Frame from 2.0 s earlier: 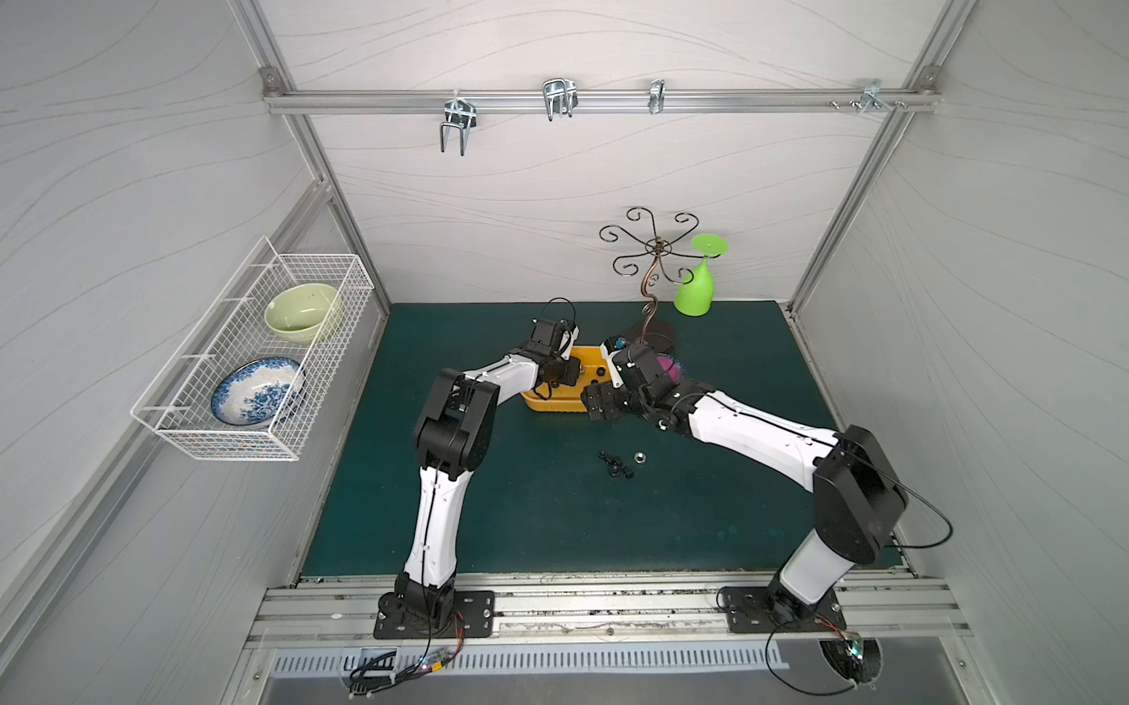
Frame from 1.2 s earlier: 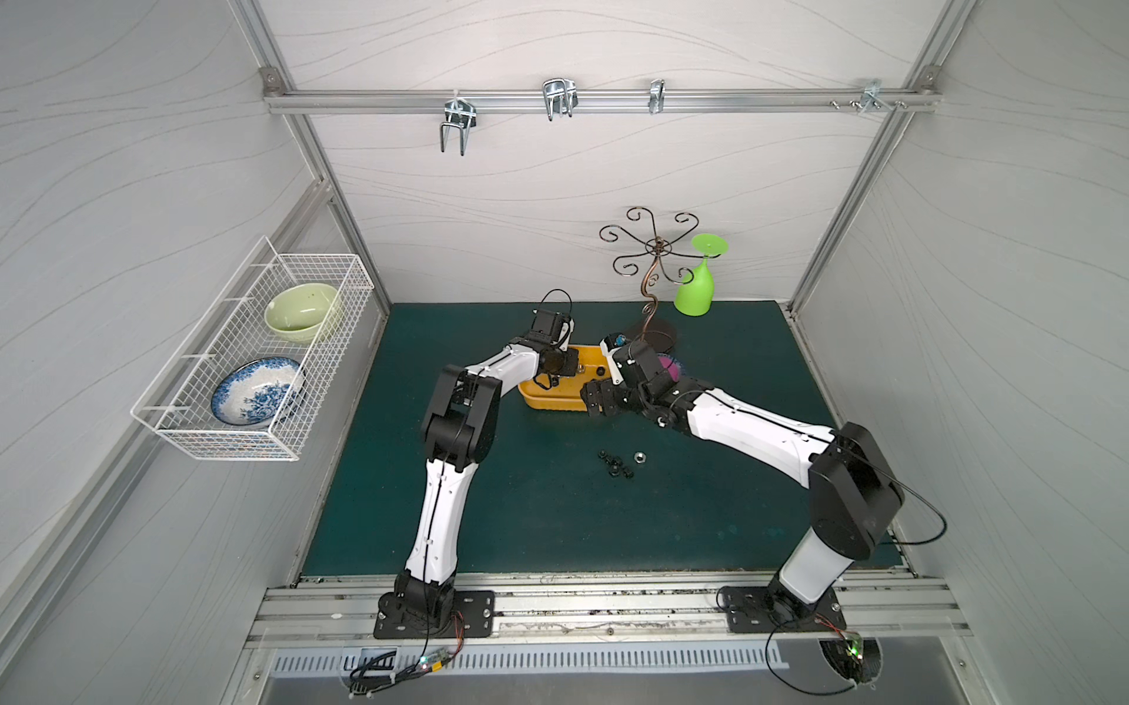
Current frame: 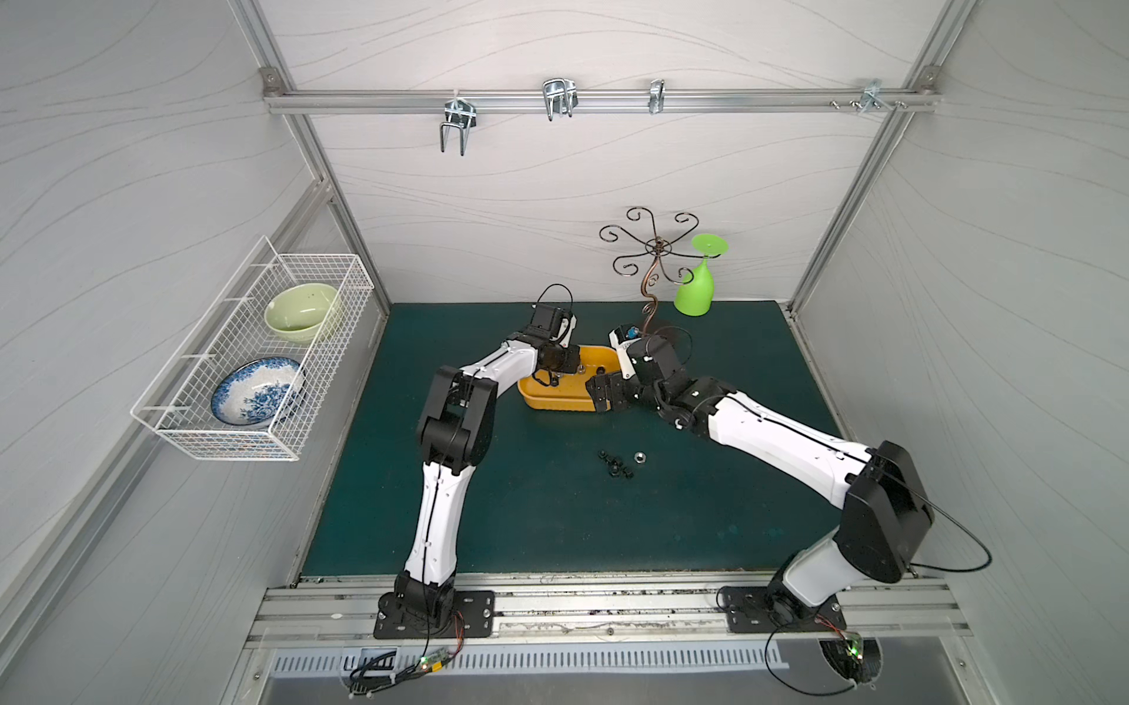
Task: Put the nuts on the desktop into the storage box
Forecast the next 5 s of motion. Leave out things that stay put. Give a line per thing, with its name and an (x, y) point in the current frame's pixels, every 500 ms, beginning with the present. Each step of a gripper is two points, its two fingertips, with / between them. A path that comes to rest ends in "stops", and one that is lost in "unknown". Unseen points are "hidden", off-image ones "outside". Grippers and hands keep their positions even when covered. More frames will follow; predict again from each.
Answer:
left gripper: (564, 374)/(577, 372) (564, 373)/(576, 371) (564, 374)/(577, 372) (566, 374)/(579, 372) (566, 374)/(579, 372) (562, 377)/(574, 375) (556, 379)/(568, 377) (554, 374)/(566, 370) (558, 365)/(569, 354) (549, 381)/(564, 367) (556, 458)/(552, 424)
right gripper: (587, 384)/(598, 409) (587, 384)/(598, 409) (588, 384)/(599, 409) (590, 384)/(600, 409) (591, 384)/(601, 410) (592, 384)/(603, 412) (593, 384)/(603, 412) (596, 385)/(606, 413) (608, 387)/(615, 416) (621, 407)/(632, 435) (627, 450)/(638, 470)

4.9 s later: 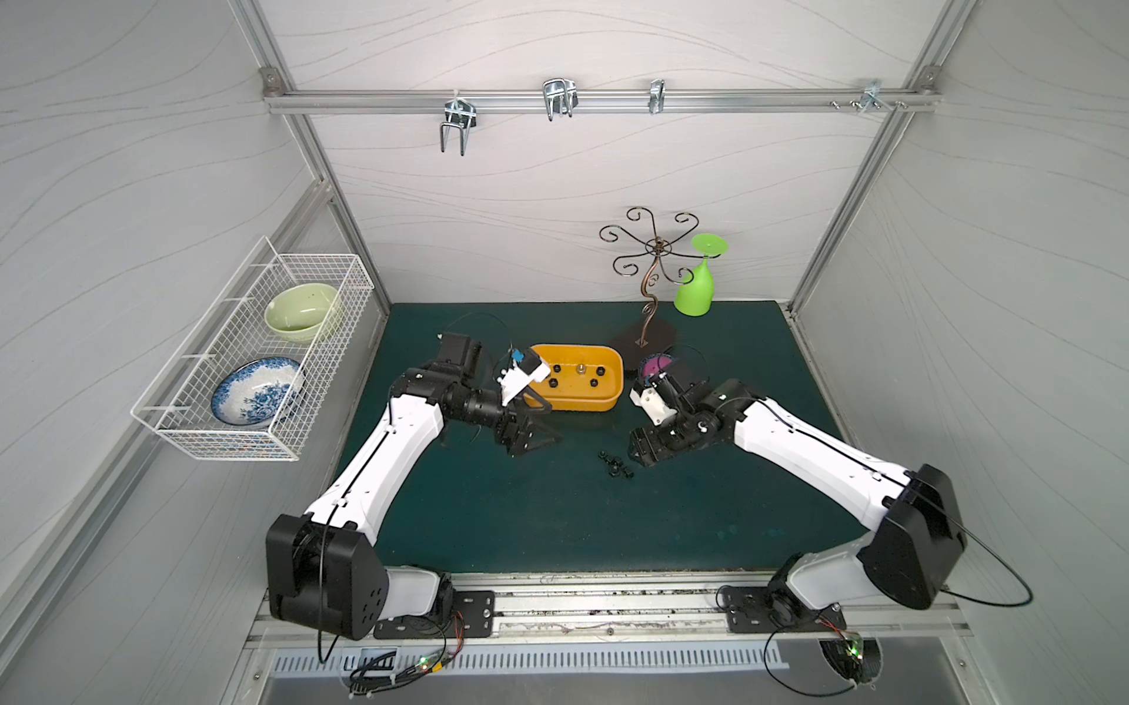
left gripper: (559, 441)/(552, 411) (555, 485)/(555, 449) (565, 493)/(564, 462) (571, 495)/(569, 467) (574, 482)/(571, 454) (559, 446)/(555, 419) (544, 414)/(545, 396) (539, 403)/(545, 395) (534, 399)/(542, 392) stops
right gripper: (630, 442)/(640, 465) (622, 464)/(633, 479) (621, 469)/(632, 482) (622, 471)/(632, 482) (615, 462)/(622, 471) (598, 426)/(604, 434) (582, 390)/(587, 397) (573, 372)/(578, 380) (564, 367)/(569, 374) (556, 365)/(561, 372) (554, 365)/(561, 372)

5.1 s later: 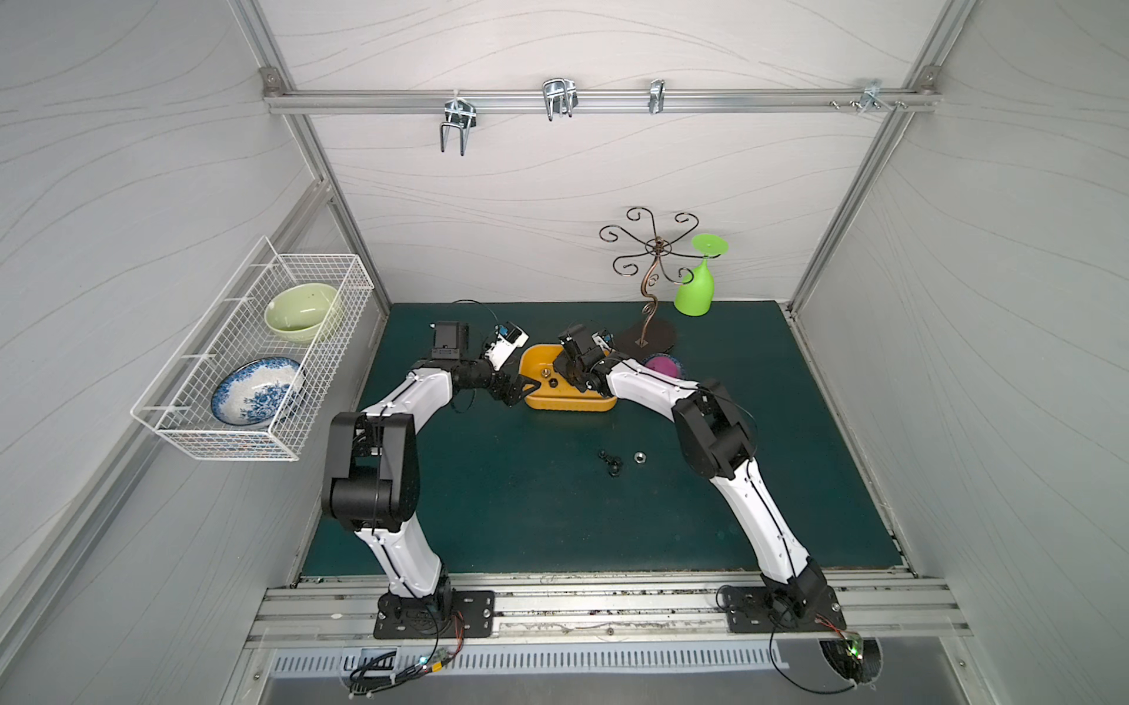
left gripper: (533, 391)/(542, 382) (533, 391)/(542, 382) (533, 392)/(542, 384) (533, 393)/(542, 385) (530, 389)/(539, 381) (530, 403)/(532, 388) (538, 449)/(526, 420) (546, 484)/(535, 453) stops
right gripper: (554, 365)/(561, 372) (559, 362)/(566, 372) (560, 360)/(570, 372) (565, 357)/(575, 372) (576, 354)/(586, 370) (596, 375)/(606, 392) (616, 427)/(630, 447) (614, 468)/(629, 488) (608, 475)/(621, 495) (605, 468)/(618, 491) (603, 467)/(617, 490)

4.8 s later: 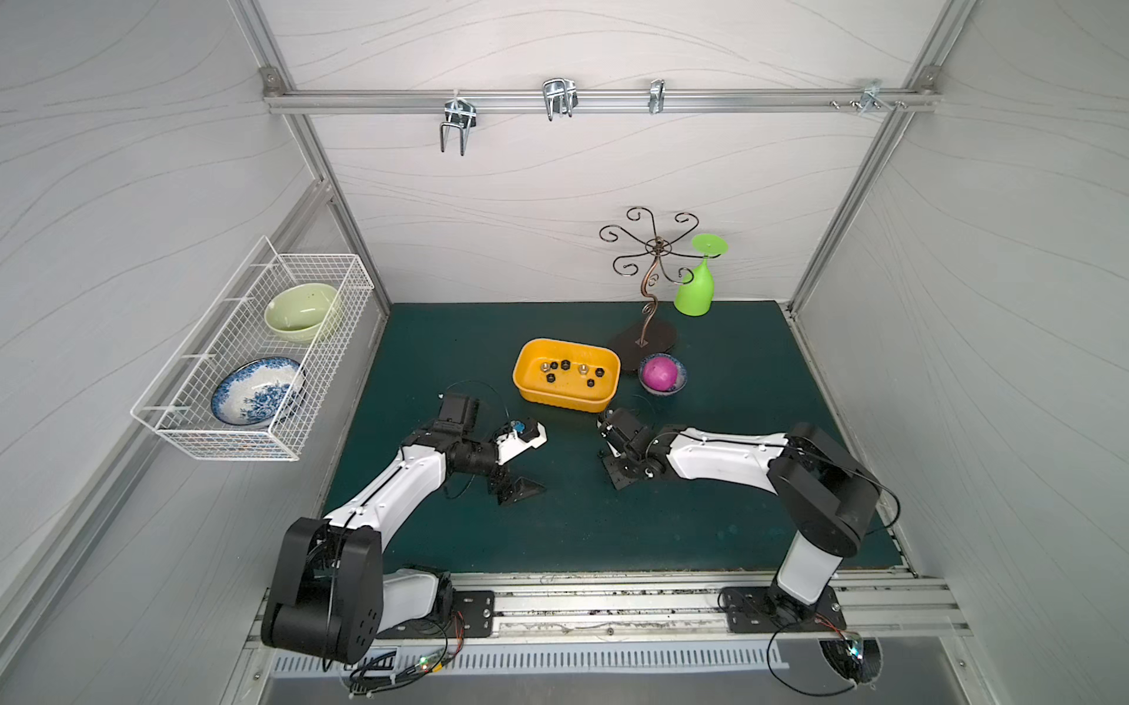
left gripper: (547, 488)/(536, 458) (546, 489)/(536, 460) (545, 490)/(536, 462) (545, 491)/(536, 463) (543, 492)/(536, 465) (540, 493)/(535, 467) (542, 488)/(534, 460) (544, 466)/(534, 439) (545, 434)/(534, 409) (543, 400)/(531, 375) (544, 395)/(530, 375)
right gripper: (603, 465)/(617, 488) (602, 469)/(616, 492) (600, 472)/(614, 495) (600, 480)/(614, 501) (598, 480)/(612, 499) (597, 478)/(609, 494) (597, 468)/(610, 486) (595, 443)/(608, 461) (589, 408)/(602, 424) (571, 375)/(582, 391) (567, 378)/(577, 393)

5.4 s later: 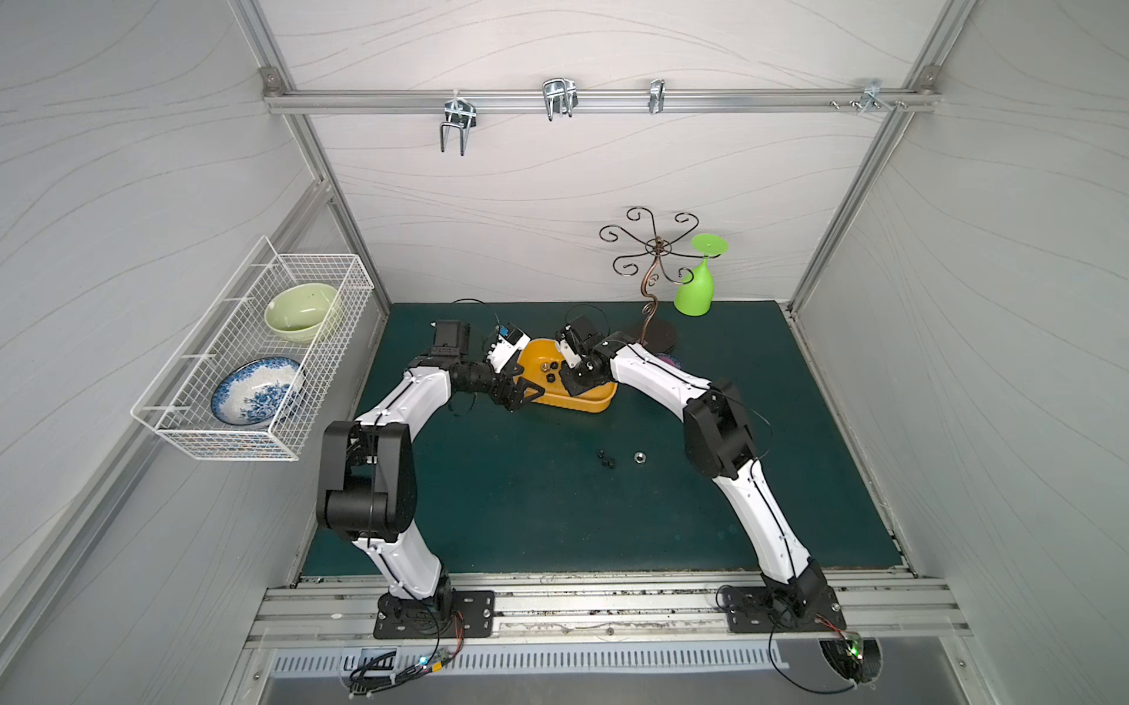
left gripper: (545, 391)/(529, 375) (544, 394)/(528, 378) (539, 400)/(524, 381) (536, 412)/(523, 389) (552, 435)/(542, 409) (578, 458)/(569, 431) (580, 464)/(573, 439) (580, 465)/(573, 441) (580, 466)/(573, 443) (580, 466)/(572, 442) (574, 453)/(566, 428)
right gripper: (563, 381)/(573, 395) (561, 379)/(573, 395) (566, 366)/(578, 382) (589, 368)/(603, 386) (629, 414)/(646, 434) (635, 444)/(649, 464) (627, 455)/(640, 473) (624, 456)/(636, 471) (626, 453)/(638, 466) (625, 450)/(636, 464) (620, 435)/(630, 449)

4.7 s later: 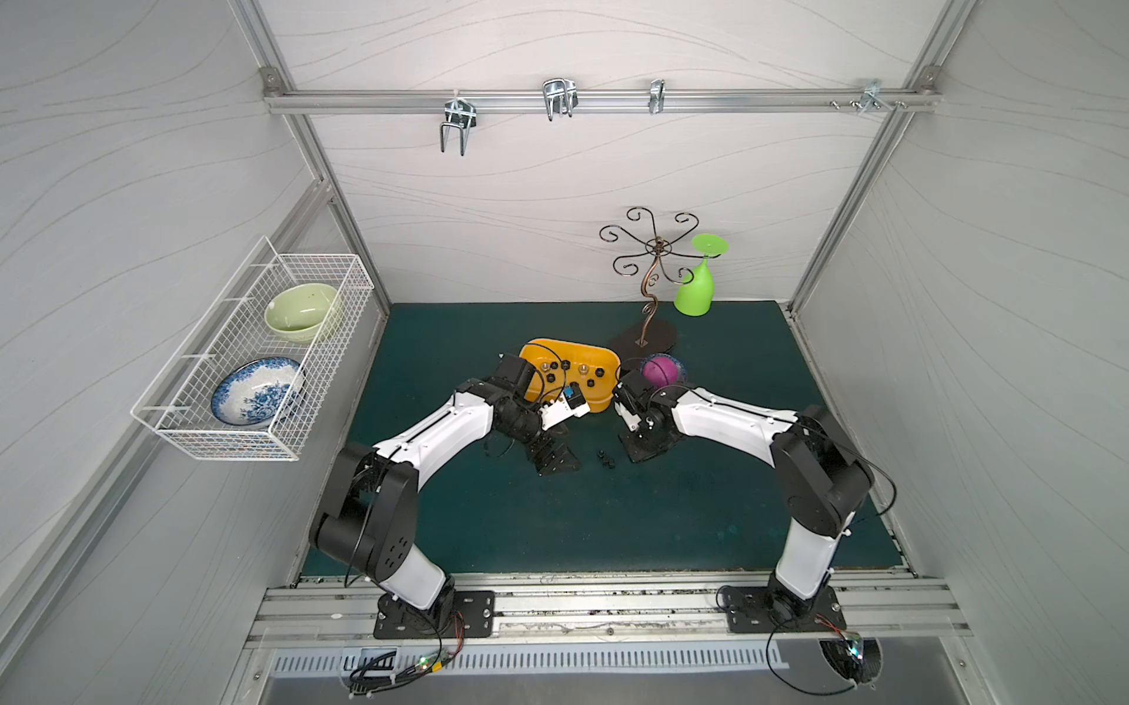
left gripper: (579, 465)/(571, 441) (571, 445)/(562, 420) (545, 414)/(534, 390) (552, 404)/(538, 382) (554, 398)/(540, 381) (556, 402)/(542, 384) (554, 409)/(542, 390) stops
right gripper: (624, 448)/(635, 462) (617, 426)/(627, 440) (595, 388)/(607, 404) (571, 377)/(582, 391) stops

